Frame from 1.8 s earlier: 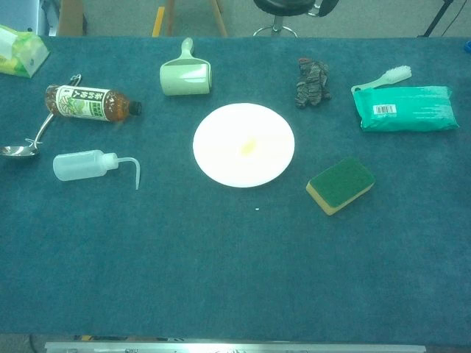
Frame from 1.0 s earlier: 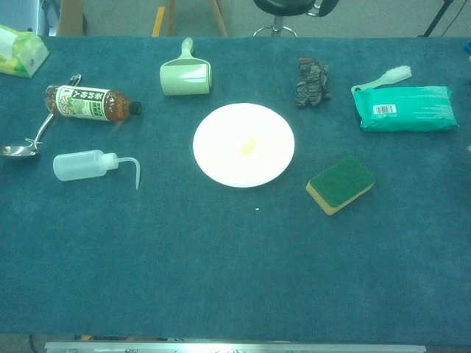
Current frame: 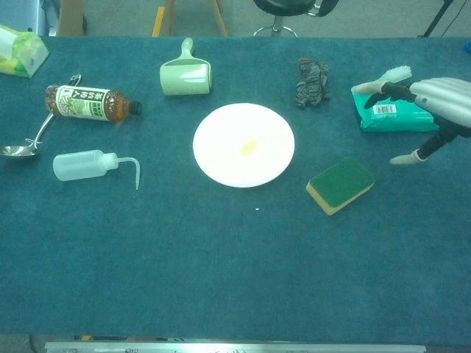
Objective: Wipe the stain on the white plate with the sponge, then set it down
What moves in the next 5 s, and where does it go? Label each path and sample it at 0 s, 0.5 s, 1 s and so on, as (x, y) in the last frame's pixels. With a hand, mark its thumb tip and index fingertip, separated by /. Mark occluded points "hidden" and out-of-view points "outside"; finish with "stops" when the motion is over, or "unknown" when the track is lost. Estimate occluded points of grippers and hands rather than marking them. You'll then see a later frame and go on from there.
green and yellow sponge: (341, 185) (341, 185) (341, 185) (341, 185) (344, 188) (348, 187) (341, 147) (314, 120) (281, 117) (267, 129) (277, 139)
five-fingered robot hand: (391, 161)/(355, 90) (385, 180)/(342, 118) (381, 193)/(334, 138) (375, 197)/(332, 152) (372, 199)/(338, 164) (373, 196)/(347, 166) (366, 159)/(344, 126) (338, 131)/(317, 99) (305, 126)/(283, 97) (291, 134)/(267, 109) (300, 143)/(277, 119)

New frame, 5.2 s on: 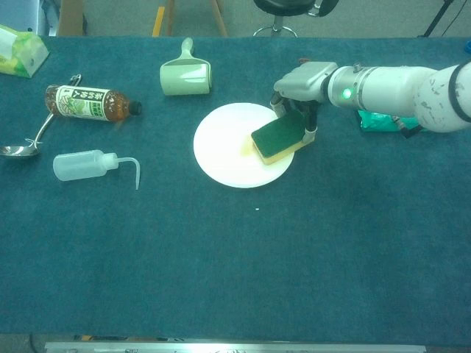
green and yellow sponge: (282, 137) (286, 117) (263, 127) (277, 123) (268, 122) (265, 127) (276, 121) (267, 122) (278, 122) (315, 126) (362, 156)
five-fingered robot hand: (305, 141)/(283, 118) (308, 123)/(286, 98) (286, 130)/(265, 108) (300, 127)/(278, 104) (291, 126)/(269, 103) (288, 132)/(266, 108) (299, 126)/(277, 101) (290, 127)/(268, 102) (301, 127)/(279, 103) (337, 135)/(316, 107) (386, 168)/(364, 136)

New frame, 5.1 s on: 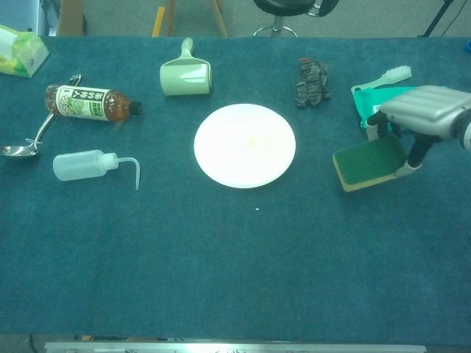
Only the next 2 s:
green and yellow sponge: (371, 163) (380, 182) stops
five-fingered robot hand: (396, 175)/(373, 142) (417, 198)/(372, 141) (407, 170)/(372, 102) outside outside

